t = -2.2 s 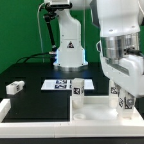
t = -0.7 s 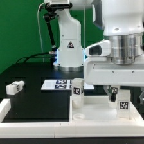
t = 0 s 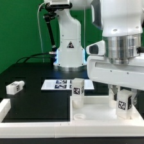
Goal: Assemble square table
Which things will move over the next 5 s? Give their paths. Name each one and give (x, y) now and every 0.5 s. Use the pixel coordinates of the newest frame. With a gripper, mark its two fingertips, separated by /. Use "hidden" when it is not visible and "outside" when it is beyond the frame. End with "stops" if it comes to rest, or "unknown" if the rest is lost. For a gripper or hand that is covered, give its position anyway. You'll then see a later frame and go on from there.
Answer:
gripper: (119, 101)/(128, 104) (124, 101)/(126, 105) (121, 99)/(138, 106) (117, 101)/(142, 104) (114, 103)/(139, 103) (119, 102)/(131, 104) (119, 102)/(125, 105) (119, 101)/(122, 106) (114, 100)/(134, 106) (112, 102)/(138, 104) (115, 104)/(135, 104)

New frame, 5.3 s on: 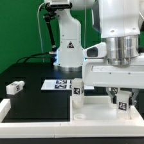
gripper: (118, 104)/(130, 105) (117, 103)/(126, 106) (122, 102)/(124, 106) (123, 102)/(122, 106) (123, 99)/(122, 108) (107, 79)/(107, 85) (107, 80)/(107, 86) (75, 77)/(80, 80) (64, 78)/(76, 79) (43, 80)/(61, 79) (15, 79)/(33, 78)

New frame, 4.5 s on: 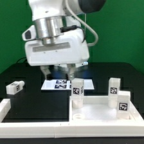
gripper: (43, 80)/(61, 79) (15, 79)/(33, 78) (15, 80)/(31, 79) outside/(9, 75) outside/(11, 76) (4, 82)/(15, 82) (5, 83)/(15, 84) (6, 85)/(16, 87) (9, 86)/(18, 88) (12, 86)/(20, 90) (14, 87)/(18, 89)

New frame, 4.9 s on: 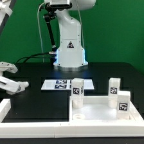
white table leg: (17, 88) (17, 88) (18, 85) (19, 77) (29, 70) (40, 69) (64, 69) (84, 72) (86, 82) (86, 84) (79, 89)
gripper: (13, 87)/(19, 89) (14, 88)/(18, 89) (14, 87)/(18, 89) (17, 73)/(22, 73) (25, 72)/(30, 73) (39, 66)/(44, 67) (64, 69)/(71, 72) (82, 71)/(90, 74) (83, 83)/(92, 86) (83, 84)/(92, 87) (71, 88)/(80, 90)

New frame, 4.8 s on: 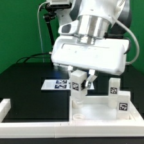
white table leg: (79, 86) (80, 94) (80, 99) (79, 99) (79, 99) (81, 98) (82, 90) (75, 85) (77, 91) (78, 97) (79, 101)
gripper: (73, 86)/(82, 88) (71, 88)/(80, 90) (77, 98)/(86, 101) (75, 97)/(85, 100) (74, 97)/(84, 100) (78, 97)/(89, 99) (79, 91)/(90, 93) (70, 85)/(81, 86) (73, 92)/(84, 93) (75, 98)/(86, 99) (75, 101)/(86, 102)

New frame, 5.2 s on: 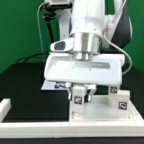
gripper: (75, 101)/(85, 102) (68, 101)/(92, 103) (68, 100)/(93, 103) (59, 97)/(84, 99) (60, 98)/(85, 100) (64, 101)/(83, 103) (69, 101)/(78, 103) (72, 99)/(75, 103) (74, 98)/(74, 104) (72, 97)/(84, 106) (69, 100)/(94, 104)

